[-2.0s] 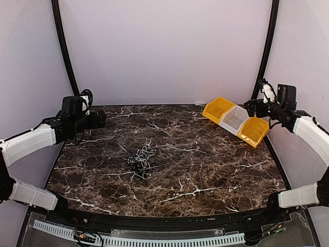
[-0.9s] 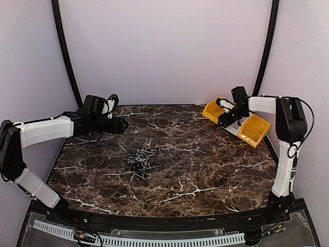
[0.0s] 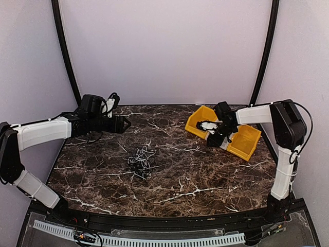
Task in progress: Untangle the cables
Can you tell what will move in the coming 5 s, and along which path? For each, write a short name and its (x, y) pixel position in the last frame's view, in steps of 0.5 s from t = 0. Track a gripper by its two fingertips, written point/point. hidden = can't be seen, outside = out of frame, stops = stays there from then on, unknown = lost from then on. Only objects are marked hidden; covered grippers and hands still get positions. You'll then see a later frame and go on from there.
yellow bin: (202, 122) (185, 139) stops
white bin: (222, 132) (211, 143) stops
yellow bin: (244, 142) (237, 147) stops
thin black cable: (141, 163) (141, 163) (141, 163) (141, 163) (152, 172) (159, 180) stops
black cable: (140, 165) (140, 165) (140, 165) (140, 165) (150, 176) (156, 185) stops
white cable: (141, 162) (141, 162) (141, 162) (141, 162) (155, 172) (162, 180) stops
robot's left gripper: (120, 123)/(131, 124) (121, 124)/(132, 126) (119, 134)/(131, 135) (121, 152)/(133, 149) (148, 162)/(156, 162) (155, 163)/(164, 169) (129, 145)/(139, 146) (129, 150)/(139, 149) (130, 151)/(139, 150) (131, 152)/(140, 150) (132, 152)/(141, 151)
robot's right gripper: (208, 145)/(211, 140) (201, 161)/(202, 157) (207, 151)/(209, 138) (210, 160)/(213, 148) (210, 158)/(213, 146) (209, 157)/(212, 146) (177, 138)/(179, 134) (163, 158)/(166, 156) (160, 158)/(162, 156) (159, 157)/(161, 156) (160, 158)/(160, 158)

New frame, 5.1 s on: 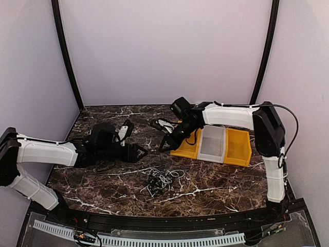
thin black cable: (159, 178) (158, 166) (168, 146) (191, 109) (205, 98) (209, 116) (201, 166) (198, 183) (198, 183) (198, 177) (197, 168)
white cable: (162, 181) (161, 179) (160, 181) (161, 182) (162, 182) (159, 180) (155, 179) stops
robot's left gripper: (138, 151)/(147, 153) (155, 139)/(162, 142) (177, 160)/(182, 163) (176, 166)/(181, 168) (173, 165)/(179, 167) (156, 163)/(163, 165) (152, 154)/(160, 158) (151, 151)/(159, 154) (147, 151)/(155, 154) (149, 151)/(157, 157) (167, 160)/(172, 165)
robot's right gripper: (160, 151)/(160, 151) (160, 123)/(160, 123) (175, 72)/(175, 72) (218, 10)/(218, 10) outside (251, 14)/(251, 14) (236, 134)/(237, 132) (212, 173)/(211, 163) (183, 174)/(182, 164) (176, 167)/(176, 167) (178, 150)/(178, 150)

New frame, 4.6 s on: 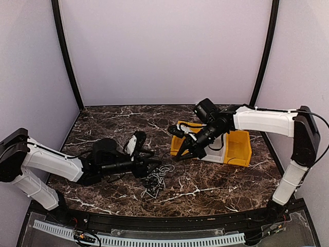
thin black cable: (198, 175) (197, 165) (218, 95) (220, 77) (215, 72) (209, 66) (203, 64) (192, 78) (189, 107) (191, 132) (191, 139)
robot's left gripper: (153, 153)/(161, 162) (167, 162)/(171, 167) (163, 163)/(168, 168) (158, 162)/(166, 169) (153, 148)/(162, 155) (143, 148)/(154, 154) (141, 149)/(152, 154) (142, 150)/(152, 155) (139, 153)/(150, 158) stops
robot's right gripper: (177, 160)/(177, 159) (181, 138)/(181, 138) (223, 51)/(223, 51) (230, 29)/(230, 29) (214, 42)/(214, 41) (211, 34)/(211, 34) (208, 27)/(208, 27) (195, 34)/(195, 34) (192, 88)/(193, 88) (194, 107)/(194, 107) (192, 107)/(192, 106)

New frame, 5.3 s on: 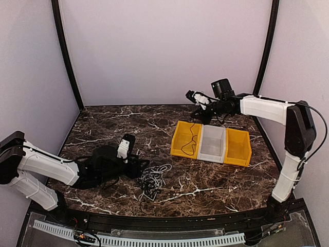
robot's left gripper: (138, 157)/(149, 161) (138, 157)/(149, 162) (138, 158)/(149, 162) (139, 159)/(150, 164) (138, 160)/(149, 165) (137, 162)/(148, 167) (137, 162)/(148, 167) (137, 161)/(148, 166) (129, 157)/(142, 161) (125, 166)/(135, 168) (127, 167)/(137, 168)
robot's right gripper: (191, 116)/(191, 116) (188, 133)/(188, 133) (185, 144)/(185, 144) (189, 143)/(191, 138) (192, 143)/(194, 137) (188, 155)/(189, 148) (187, 145)/(187, 145) (189, 143)/(189, 143) (188, 141)/(190, 135) (163, 173)/(162, 169) (155, 215)/(153, 211)

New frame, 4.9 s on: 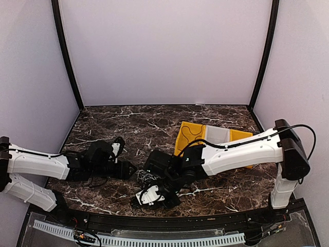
black cable: (149, 187) (149, 187) (149, 187) (149, 187) (149, 187) (149, 187) (147, 182) (144, 175) (144, 166) (155, 146) (164, 144)
white cable: (152, 179) (152, 179) (152, 179) (152, 179) (152, 179) (152, 179) (150, 179) (147, 178) (148, 175) (153, 170) (154, 170)
robot's left gripper: (126, 168)/(136, 169) (127, 166)/(138, 168) (126, 169)/(136, 170) (126, 168)/(137, 169) (126, 169)/(136, 170) (127, 169)/(137, 170) (128, 165)/(139, 167) (119, 141)/(127, 147) (144, 145)/(147, 149) (149, 157)/(151, 159) (147, 157)/(148, 157)
robot's right gripper: (154, 209)/(152, 206) (160, 222)/(156, 216) (159, 221)/(156, 216) (156, 217)/(153, 212) (154, 220)/(151, 215) (154, 214)/(151, 209) (146, 200)/(146, 200) (149, 145)/(149, 145) (149, 138)/(149, 138) (181, 70)/(181, 70) (205, 91)/(205, 91)

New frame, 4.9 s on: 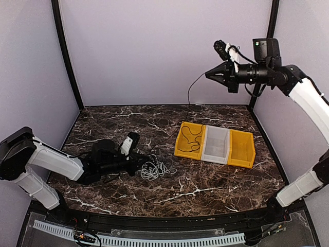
black cable: (165, 142) (158, 161) (159, 164) (159, 166) (156, 164) (153, 162) (163, 141) (180, 124) (176, 143) (171, 154) (171, 154)
white cable: (155, 170) (149, 168) (149, 168) (149, 169) (150, 170) (151, 172) (156, 171) (169, 166) (175, 170) (175, 173) (175, 173)
robot's left gripper: (148, 158)/(149, 158) (143, 151)/(143, 152) (146, 156)/(146, 156) (144, 156)/(145, 156) (144, 155)/(145, 156) (147, 151)/(151, 155) (160, 151)/(162, 152) (169, 136)/(172, 138) (150, 165)/(157, 168) (140, 162)/(147, 166) (121, 125)/(134, 125)
robot's right gripper: (206, 75)/(206, 75) (214, 166)/(214, 157) (173, 151)/(173, 141) (163, 160)/(162, 151) (160, 157)/(160, 154) (152, 152)/(152, 152) (162, 111)/(162, 111) (197, 72)/(197, 72) (216, 48)/(216, 48) (193, 100)/(192, 93) (175, 138)/(177, 129)

